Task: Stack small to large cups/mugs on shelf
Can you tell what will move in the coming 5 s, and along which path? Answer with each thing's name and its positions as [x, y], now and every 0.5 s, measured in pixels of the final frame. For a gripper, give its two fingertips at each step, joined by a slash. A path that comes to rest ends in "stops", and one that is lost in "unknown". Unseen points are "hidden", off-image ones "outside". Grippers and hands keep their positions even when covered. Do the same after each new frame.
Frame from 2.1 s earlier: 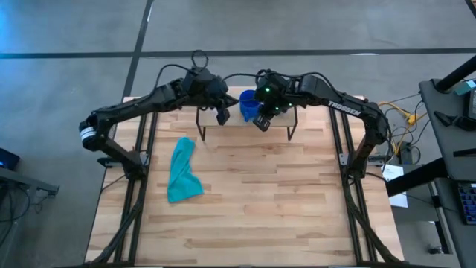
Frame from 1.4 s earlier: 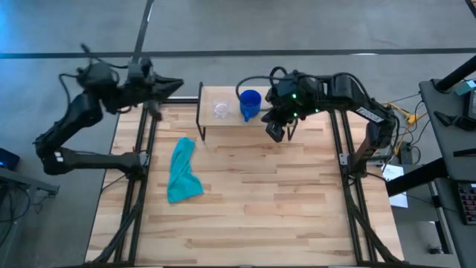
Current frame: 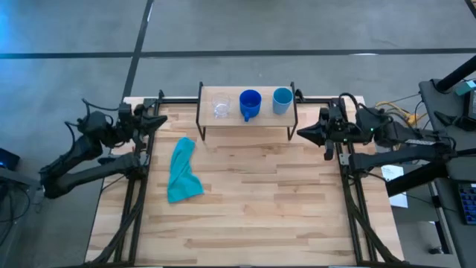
robot's left gripper: [174, 117]/[174, 117] [175, 127]/[175, 127] [183, 135]/[183, 135] [187, 138]/[187, 138] [187, 136]/[187, 136] [189, 136]/[189, 136] [189, 137]/[189, 137] [189, 136]/[189, 136] [187, 134]/[187, 134] stops
robot's right gripper: [296, 131]/[296, 131] [296, 143]/[296, 143] [293, 147]/[293, 147] [292, 150]/[292, 150] [291, 149]/[291, 149] [291, 150]/[291, 150] [291, 151]/[291, 151] [298, 146]/[298, 146] [306, 141]/[306, 141] [310, 140]/[310, 140] [315, 138]/[315, 138]

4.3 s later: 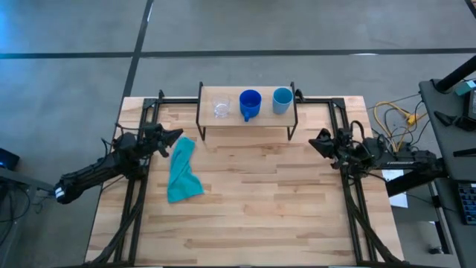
robot's right gripper: [309, 140]/[309, 140] [313, 139]/[313, 139] [316, 137]/[316, 137] [314, 138]/[314, 138] [304, 154]/[304, 154] [302, 159]/[302, 159] [301, 153]/[301, 153] stops

